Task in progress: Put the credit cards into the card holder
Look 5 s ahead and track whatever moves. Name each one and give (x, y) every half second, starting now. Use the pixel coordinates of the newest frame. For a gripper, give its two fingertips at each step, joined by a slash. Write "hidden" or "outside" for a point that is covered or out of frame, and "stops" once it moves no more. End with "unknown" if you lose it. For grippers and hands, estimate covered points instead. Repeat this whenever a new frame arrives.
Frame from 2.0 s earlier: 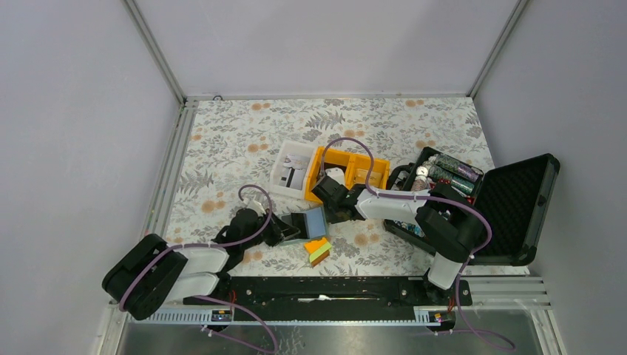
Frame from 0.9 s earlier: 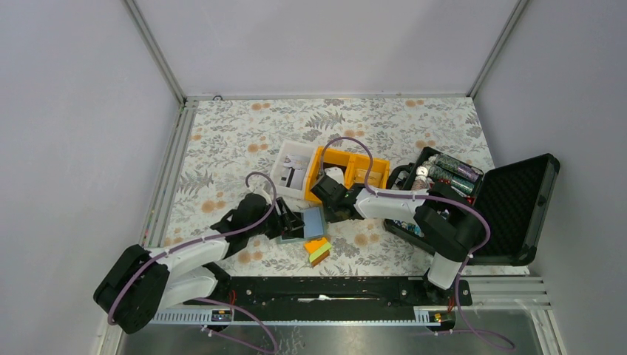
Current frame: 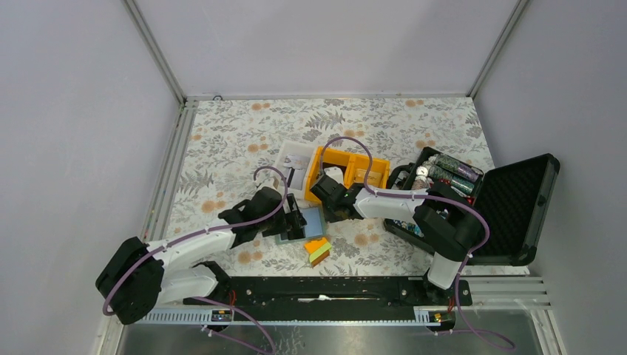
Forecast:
robot's left gripper: (282, 228)/(304, 222) (287, 227)/(305, 222) (297, 225)/(313, 220) (289, 232)/(306, 227) (294, 235)/(307, 231) (294, 234)/(309, 229) (265, 224)/(288, 216) (266, 224)/(281, 217) (258, 212)/(276, 203) (255, 222)/(271, 212) (263, 219)/(274, 211)
robot's right gripper: (331, 217)/(331, 217) (331, 217)/(331, 217) (331, 217)/(331, 217) (331, 217)/(331, 217) (331, 217)/(331, 217) (331, 217)/(331, 217) (326, 220)/(341, 217) (321, 233)/(330, 232) (310, 228)/(319, 226) (302, 236)/(313, 222) (294, 240)/(299, 227)

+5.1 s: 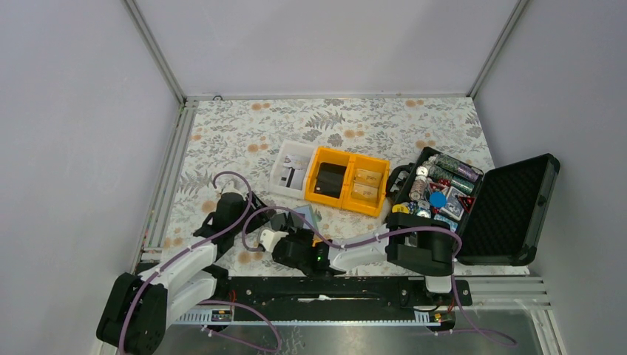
black credit card: (295, 222) (295, 218) (298, 222) (286, 223) (286, 223) (285, 223) (286, 220) (279, 212) (277, 213) (282, 213) (285, 211)
robot's left gripper: (263, 219)/(274, 212) (264, 218)/(274, 212) (265, 218)/(274, 211) (264, 218)/(274, 212) (264, 216)/(278, 204) (278, 222)/(284, 213) (282, 220)/(285, 216) (277, 217)/(277, 217) (272, 209)/(272, 209) (279, 215)/(279, 215) (282, 209)/(282, 209)
robot's right gripper: (294, 239)/(298, 226) (292, 234)/(294, 227) (295, 235)/(295, 235) (289, 231)/(289, 231) (292, 229)/(292, 229) (290, 226)/(290, 226) (287, 230)/(287, 230) (288, 236)/(301, 216) (316, 208)/(330, 201) (320, 216)/(331, 211) (324, 212)/(325, 212)

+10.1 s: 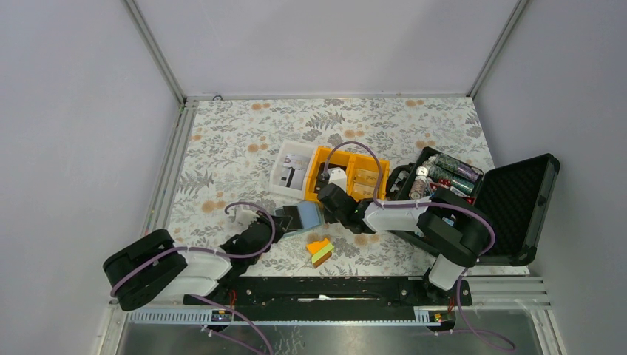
robot's left gripper: (290, 217)/(290, 216) (294, 216)/(294, 215) (293, 220)/(296, 216) (293, 219)/(302, 211) (292, 218)/(306, 209) (286, 218)/(302, 209) (280, 220)/(299, 210) (276, 221)/(296, 211) (275, 220)/(296, 211) (276, 216)/(299, 209) (270, 221)/(294, 214)

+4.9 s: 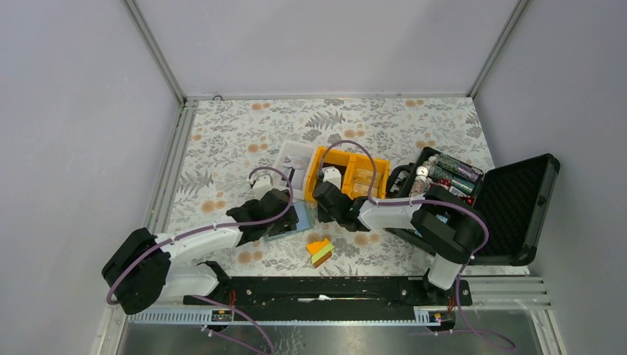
green card holder: (289, 221) (290, 221) (291, 222) (292, 222) (293, 222) (293, 221) (288, 222) (266, 228) (275, 229) (287, 229) (288, 229)
dark gray credit card: (277, 224) (279, 224) (280, 225) (280, 226) (281, 226) (281, 224) (277, 223) (262, 227) (274, 228) (286, 228) hidden
robot's left gripper: (270, 221)/(294, 214) (273, 222)/(294, 215) (285, 220)/(303, 213) (287, 221)/(304, 214) (289, 221)/(305, 214) (288, 217)/(306, 210) (251, 210)/(272, 197) (248, 222)/(266, 208) (264, 223)/(274, 213) (263, 222)/(277, 210) (249, 223)/(266, 209)
robot's right gripper: (321, 210)/(321, 210) (322, 210)/(322, 210) (322, 210)/(322, 210) (321, 209)/(321, 209) (321, 209)/(321, 209) (322, 210)/(322, 210) (315, 205)/(315, 205) (272, 223)/(272, 223) (280, 215)/(280, 215) (283, 218)/(283, 218) (266, 231)/(272, 226)

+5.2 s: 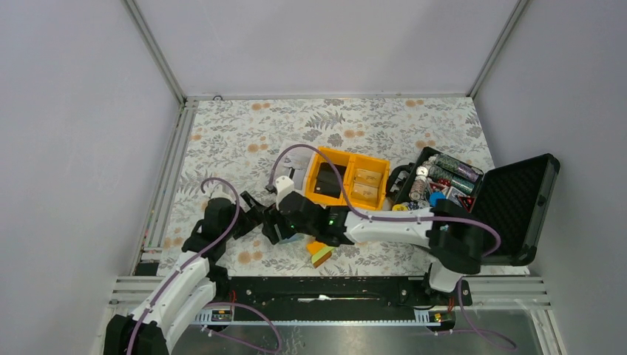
green card holder: (288, 228) (288, 225) (288, 225) (287, 226) (286, 227) (285, 225) (286, 217) (284, 212) (286, 210) (288, 208) (290, 207)
robot's left gripper: (251, 223)/(270, 210) (253, 221)/(272, 210) (260, 221)/(278, 210) (264, 222)/(281, 212) (271, 222)/(279, 217) (269, 222)/(278, 217) (255, 203)/(274, 193) (269, 210)/(284, 197) (280, 210)/(286, 205) (279, 208)/(281, 206) (286, 201)/(288, 201)
robot's right gripper: (263, 231)/(280, 219) (306, 209)/(317, 206) (297, 224)/(307, 222) (291, 223)/(302, 221) (285, 221)/(295, 221) (288, 222)/(288, 222) (293, 211)/(293, 211) (289, 211)/(289, 211) (281, 215)/(281, 215) (278, 227)/(296, 208) (310, 211)/(328, 195)

